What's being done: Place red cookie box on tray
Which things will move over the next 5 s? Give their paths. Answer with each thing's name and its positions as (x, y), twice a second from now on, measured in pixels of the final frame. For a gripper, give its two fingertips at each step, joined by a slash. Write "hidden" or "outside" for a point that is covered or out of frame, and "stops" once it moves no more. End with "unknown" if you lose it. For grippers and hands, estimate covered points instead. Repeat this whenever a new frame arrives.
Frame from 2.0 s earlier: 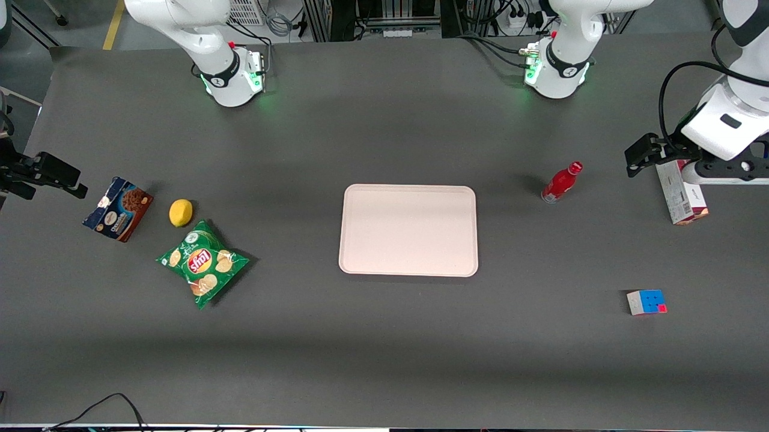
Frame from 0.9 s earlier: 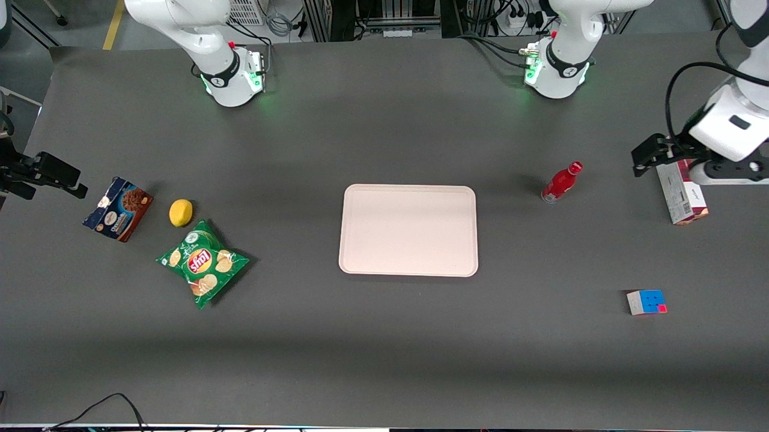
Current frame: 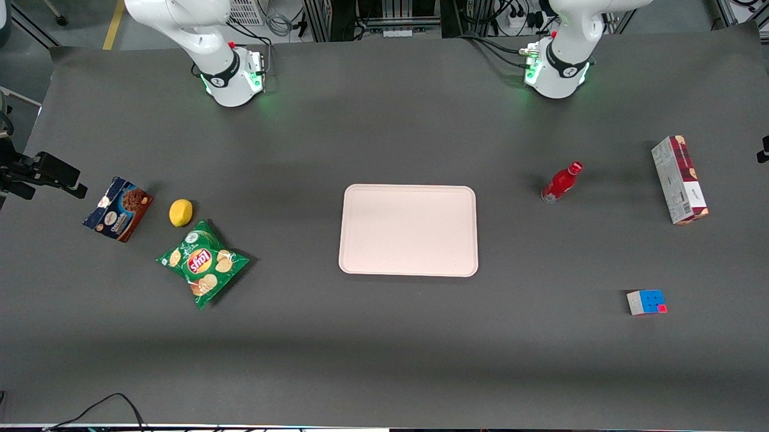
red cookie box: (680, 180) (680, 180) (680, 180) (680, 180) (680, 180) (680, 180) (682, 180) (712, 177) (741, 175) (767, 173) hidden
gripper: (760, 159)/outside (733, 162)/outside (700, 168)/(737, 171) (685, 177)/(721, 177) (675, 182)/(709, 180) (670, 186)/(703, 184) (669, 186)/(697, 186) (677, 189)/(689, 189) (699, 200)/(710, 201) outside outside

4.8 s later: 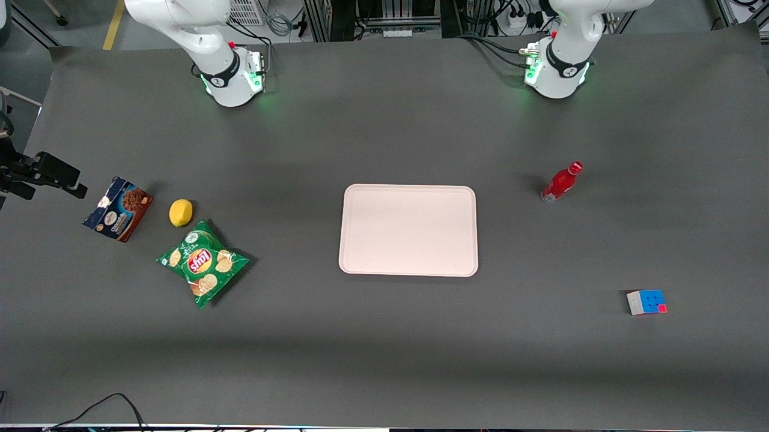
red cookie box: hidden (729, 181) (648, 186) (539, 183) (478, 193) (460, 212) (455, 220) stops
gripper: outside outside (650, 207)/(663, 206) (533, 196)/(546, 196) (461, 197)/(473, 197) (452, 222)/(463, 222) (448, 229)/(458, 230) (446, 233)/(461, 234) (436, 235)/(469, 236) (437, 241)/(471, 241) (477, 225)/(518, 225)

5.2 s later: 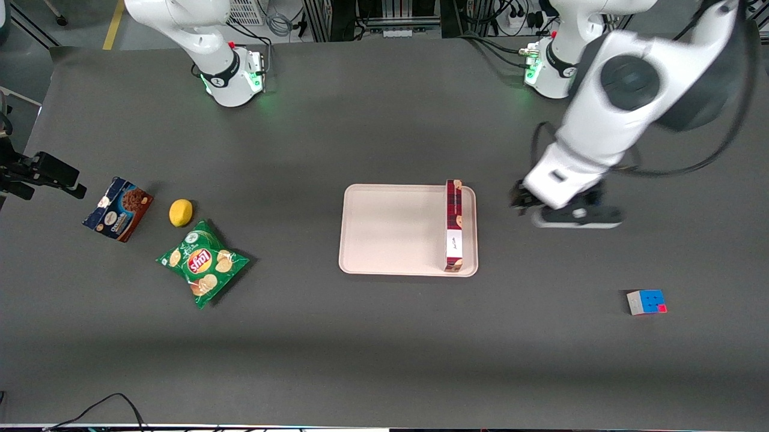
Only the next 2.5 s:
gripper: (521, 212)/(566, 212) (596, 182)/(645, 178) (616, 171)/(667, 168) (598, 184)/(649, 184) (609, 207)/(657, 205) unknown

